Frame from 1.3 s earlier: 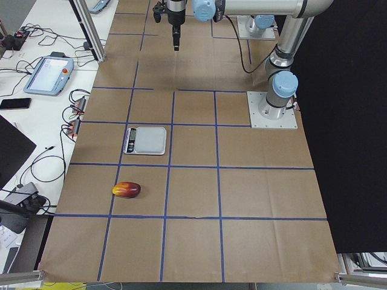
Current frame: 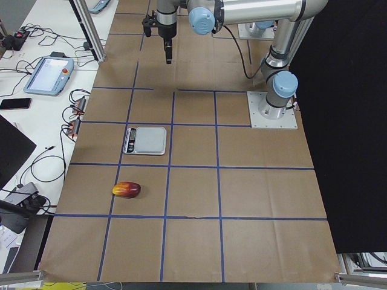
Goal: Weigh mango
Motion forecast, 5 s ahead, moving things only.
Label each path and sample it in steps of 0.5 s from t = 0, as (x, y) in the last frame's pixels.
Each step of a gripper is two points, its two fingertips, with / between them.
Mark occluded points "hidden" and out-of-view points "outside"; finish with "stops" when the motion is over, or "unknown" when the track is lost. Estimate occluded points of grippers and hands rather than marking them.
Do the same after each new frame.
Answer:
red-yellow mango: (126, 190) (126, 190) (126, 190) (126, 190) (126, 190) (126, 190) (126, 190) (124, 179) (126, 154) (132, 138) (137, 136)
black robot gripper: (169, 64)/(169, 57) (148, 110)/(150, 102) (127, 156)/(130, 147) (112, 190)/(115, 179) (113, 198)/(116, 186) (116, 201)/(120, 188) (118, 201)/(121, 190) (116, 191)/(118, 180) (119, 166)/(121, 155) (125, 148)/(128, 137) (130, 145)/(132, 135)

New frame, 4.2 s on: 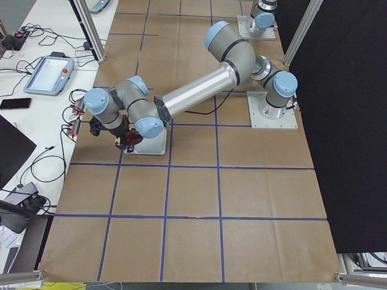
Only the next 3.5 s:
red-yellow mango: (129, 138) (134, 137) (139, 136) (144, 135) stops
black robot gripper: (123, 149)/(125, 139) (127, 146)/(129, 136) (131, 143)/(133, 134) (137, 138)/(138, 128) (150, 107)/(151, 98) (163, 75)/(163, 68) (174, 49)/(174, 43) (177, 49)/(177, 43)

